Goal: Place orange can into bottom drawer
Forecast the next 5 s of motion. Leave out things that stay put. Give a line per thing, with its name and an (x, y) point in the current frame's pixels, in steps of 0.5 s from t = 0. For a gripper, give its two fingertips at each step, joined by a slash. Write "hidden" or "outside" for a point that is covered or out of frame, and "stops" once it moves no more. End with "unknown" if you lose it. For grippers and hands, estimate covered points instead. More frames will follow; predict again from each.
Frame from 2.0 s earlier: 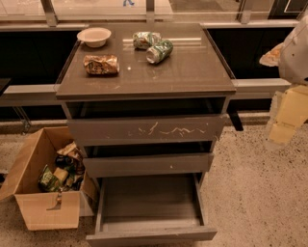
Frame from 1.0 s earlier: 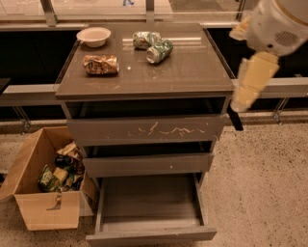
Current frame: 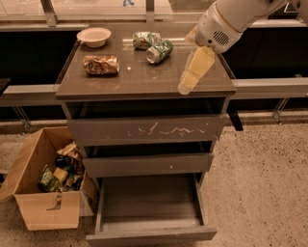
robot gripper: (182, 92)/(186, 39) (180, 92)/(184, 39) (168, 86)/(177, 37) (155, 80)/(168, 34) (144, 76)/(158, 33) (128, 73)/(143, 32) (121, 73)/(135, 32) (110, 75)/(124, 35) (105, 77)/(118, 38) (99, 79)/(113, 42) (98, 79)/(108, 50)

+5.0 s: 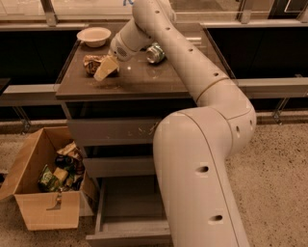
orange can: (101, 65) (99, 65) (102, 60) (104, 64) (105, 76) (106, 92) (107, 108) (117, 127) (128, 146) (136, 161) (138, 166)
robot gripper: (98, 79)/(108, 50) (100, 72)/(106, 57) (104, 67)/(109, 52) (107, 72)/(111, 55) (110, 84)/(113, 66) (113, 100)/(113, 81) (116, 115)/(114, 95) (126, 135)/(124, 114) (136, 155)/(135, 134) (143, 169)/(142, 149) (145, 174)/(144, 155)

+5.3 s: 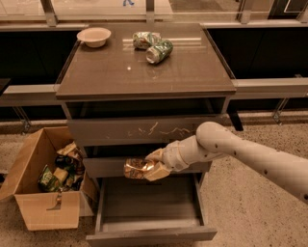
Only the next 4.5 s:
orange can: (140, 169) (149, 174) (163, 184) (164, 186) (169, 192) (174, 199) (175, 200) (175, 201) (177, 205) (180, 209)
robot gripper: (146, 178)/(146, 159) (154, 183)/(155, 165) (167, 192)/(169, 176) (168, 194)/(169, 178) (173, 200)/(174, 185) (178, 206)/(179, 192) (178, 207)/(179, 193) (178, 207)/(179, 193) (181, 212)/(183, 190) (183, 218)/(186, 186)

